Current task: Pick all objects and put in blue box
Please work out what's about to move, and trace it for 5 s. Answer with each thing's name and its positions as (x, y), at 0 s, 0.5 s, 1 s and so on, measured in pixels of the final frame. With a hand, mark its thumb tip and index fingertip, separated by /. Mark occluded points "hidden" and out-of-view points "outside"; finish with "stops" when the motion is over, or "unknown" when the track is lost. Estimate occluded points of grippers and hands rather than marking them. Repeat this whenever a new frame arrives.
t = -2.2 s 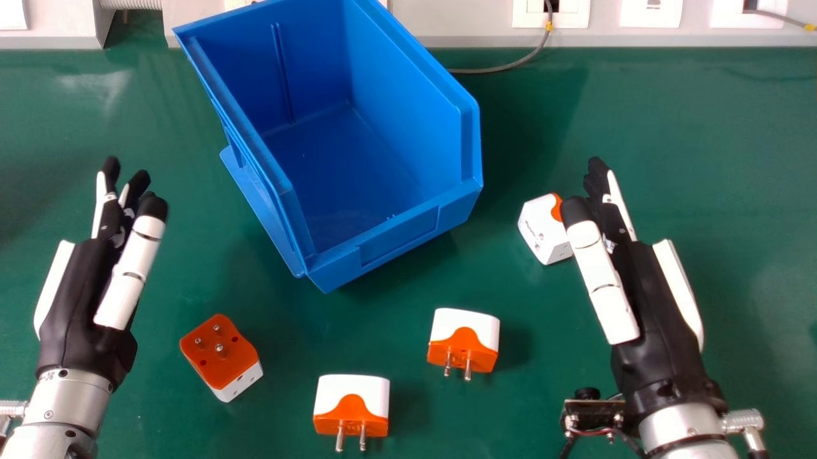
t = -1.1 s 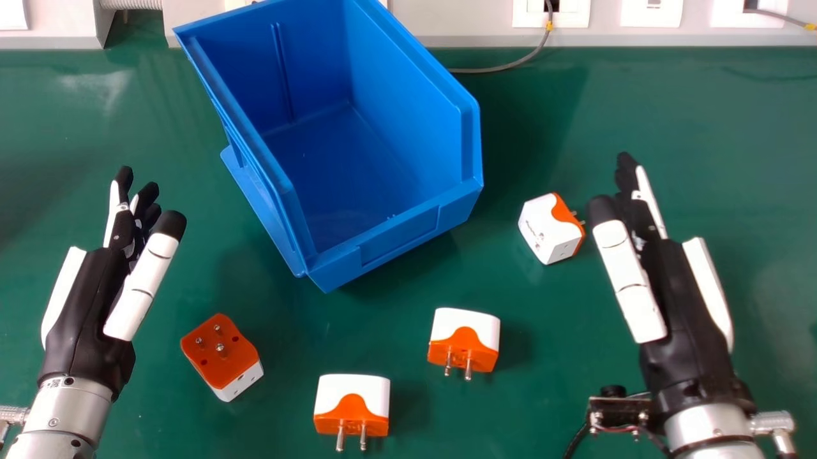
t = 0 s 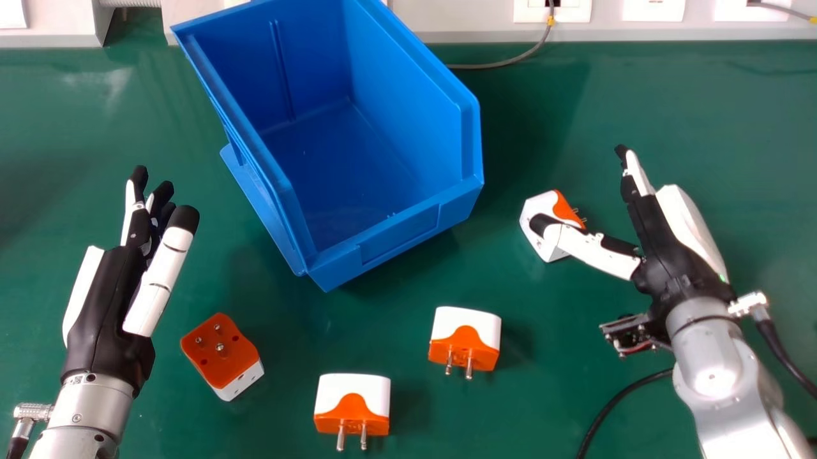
white and orange plug adapter: (551, 228) (551, 228) (551, 228) (551, 228) (551, 228) (552, 225) (554, 222) (556, 222) (567, 200) (582, 180) (569, 202)
right robot hand: (534, 222)/(620, 149) (518, 226)/(599, 151) (506, 231)/(585, 153) (505, 238)/(579, 156) (510, 248)/(572, 164) (531, 253)/(568, 178) (543, 255)/(566, 188) (544, 257)/(568, 191) (553, 238)/(577, 168) (562, 224)/(580, 142) (546, 254)/(560, 155)

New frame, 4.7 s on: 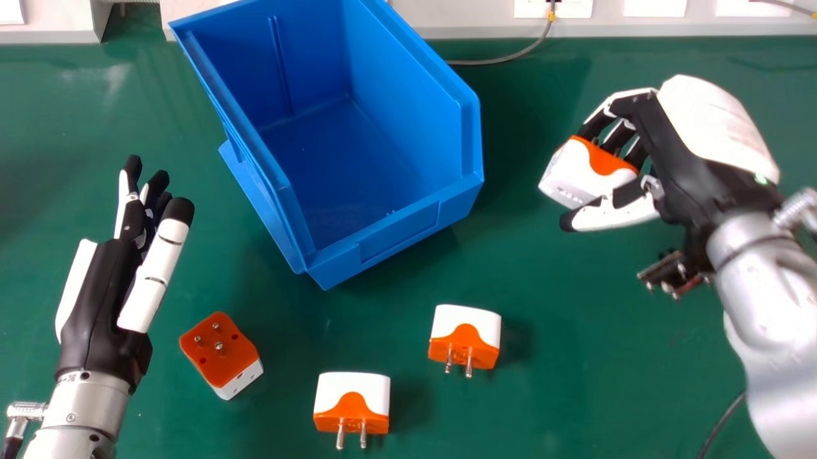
white and orange plug adapter: (587, 176) (546, 208) (469, 211) (423, 263) (404, 289) stops
left robot hand: (181, 203)/(134, 159) (183, 203)/(134, 159) (187, 202)/(138, 159) (195, 199)/(145, 157) (199, 200)/(149, 159) (199, 197)/(149, 156) (200, 197)/(149, 158) (200, 201)/(149, 161) stops
right robot hand: (564, 223)/(578, 135) (524, 262)/(535, 160) (447, 240)/(446, 139) (376, 164)/(372, 76) (351, 115)/(346, 36) (367, 118)/(366, 43) (407, 176)/(413, 96) (426, 255)/(447, 143) (438, 336)/(475, 185) (449, 409)/(493, 230) (459, 413)/(478, 245)

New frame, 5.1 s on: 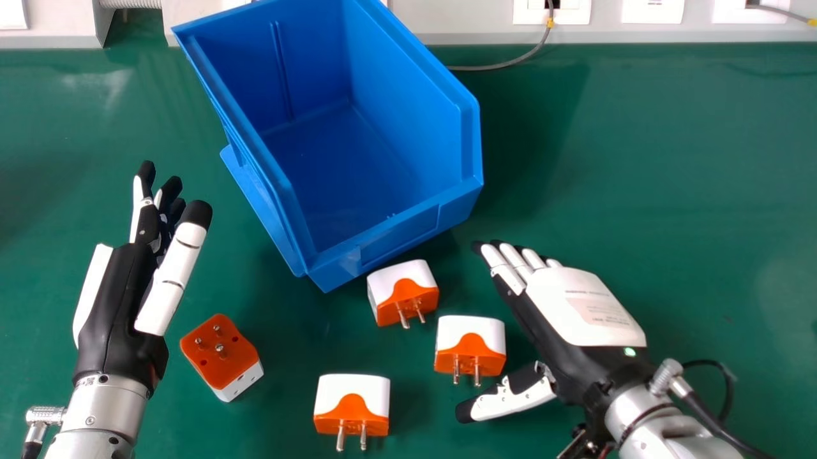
white and orange plug adapter: (470, 346) (470, 346) (471, 343) (470, 338) (469, 337) (469, 341) (464, 308) (455, 249) (423, 162) (356, 84) (351, 115)
left robot hand: (199, 205)/(148, 164) (198, 200)/(146, 158) (199, 196)/(146, 153) (195, 195)/(141, 151) (193, 195)/(138, 150) (194, 193)/(140, 148) (195, 191)/(141, 147) (197, 190)/(143, 146) (198, 189)/(146, 145) (200, 196)/(151, 152) (200, 199)/(152, 157)
right robot hand: (461, 412)/(476, 246) (458, 414)/(460, 270) (470, 399)/(460, 292) (471, 392)/(461, 294) (473, 390)/(466, 297) (476, 395)/(472, 303) (471, 364)/(470, 270) (460, 310)/(461, 210) (421, 226)/(429, 121) (361, 147)/(363, 45) (371, 167)/(357, 74)

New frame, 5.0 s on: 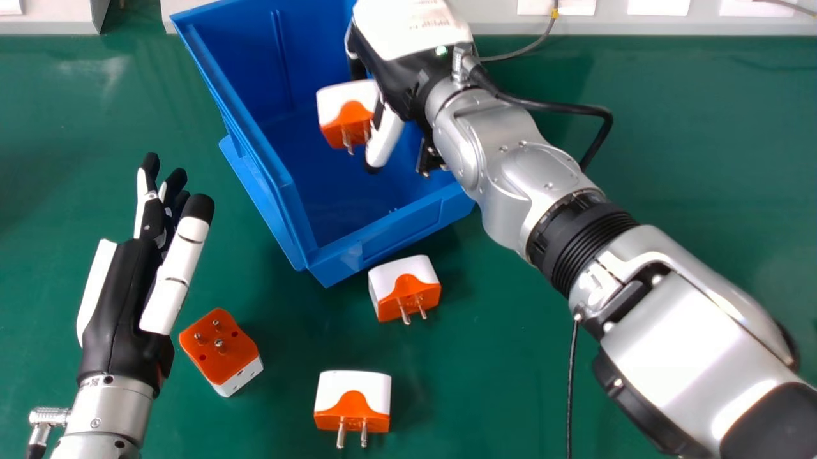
white and orange plug adapter: (351, 115) (354, 119) (338, 143) (324, 174) (317, 176) (315, 178) stops
white and orange plug adapter: (352, 405) (352, 405) (352, 405) (352, 405) (352, 405) (352, 405) (352, 405) (350, 405) (347, 403) (340, 395) (346, 401)
left robot hand: (200, 199)/(152, 157) (205, 199)/(153, 157) (214, 199)/(160, 155) (220, 195)/(166, 150) (221, 192)/(168, 150) (222, 198)/(169, 156) (223, 206)/(171, 164) stops
right robot hand: (371, 167)/(357, 74) (374, 171)/(358, 81) (344, 170)/(345, 74) (314, 150)/(348, 45) (313, 113)/(376, 11) (341, 232)/(390, 120) (375, 391)/(399, 266) (387, 456)/(375, 341) (384, 458)/(328, 369) (361, 458)/(318, 361) (362, 458)/(324, 361)

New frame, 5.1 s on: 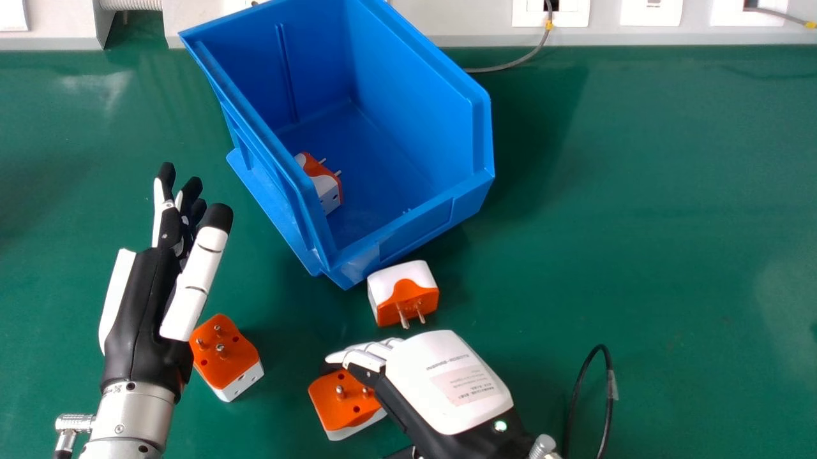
white and orange plug adapter: (349, 403) (349, 403) (350, 404) (353, 406) (355, 408) (355, 422) (364, 437) (396, 337) (390, 219) (353, 137) (317, 56)
right robot hand: (364, 458)/(325, 362) (360, 458)/(327, 361) (355, 458)/(329, 363) (349, 457)/(329, 367) (343, 456)/(330, 371) (345, 457)/(329, 385) (358, 458)/(340, 399) (373, 378)/(374, 292) (363, 273)/(371, 173) (335, 188)/(337, 95) (308, 103)/(303, 18)

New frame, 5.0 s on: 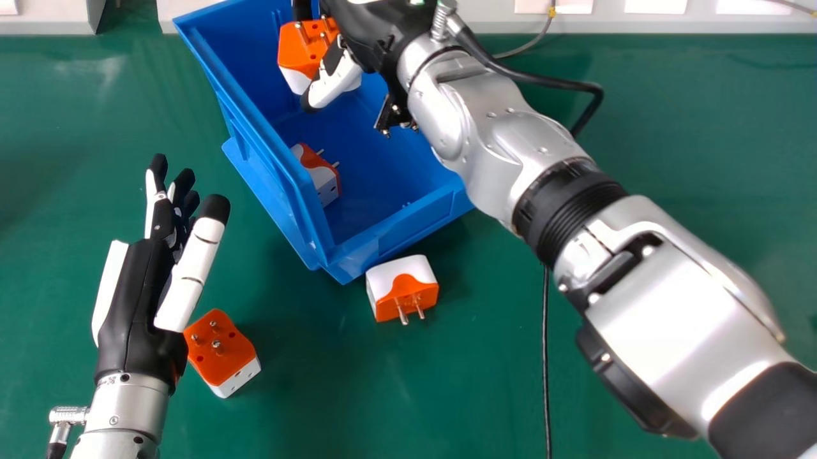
white and orange plug adapter: (311, 176) (311, 176) (311, 176) (305, 172) (306, 174) (305, 177) (304, 180) (303, 180) (295, 175) stops
white and orange plug adapter: (317, 56) (328, 86) (333, 113) (372, 142) (364, 146) (363, 149) (361, 152) (359, 153) (350, 147) stops
blue plastic bin: (342, 136) (342, 136) (342, 136) (342, 136) (342, 136) (342, 136) (342, 136) (339, 136) (329, 130) stops
left robot hand: (217, 200)/(160, 158) (223, 198)/(164, 154) (226, 194)/(165, 149) (228, 190)/(167, 147) (230, 191)/(170, 149) (232, 196)/(173, 156) (235, 200)/(176, 162) (234, 200)/(174, 161) (234, 200)/(174, 161) (234, 198)/(174, 159) (235, 189)/(175, 149)
right robot hand: (308, 103)/(303, 18) (320, 132)/(313, 51) (322, 143)/(317, 65) (292, 122)/(320, 24) (308, 165)/(353, 59) (363, 266)/(406, 156) (417, 367)/(458, 254) (398, 330)/(456, 224) (389, 320)/(454, 209) (389, 328)/(447, 221) (387, 343)/(440, 237)

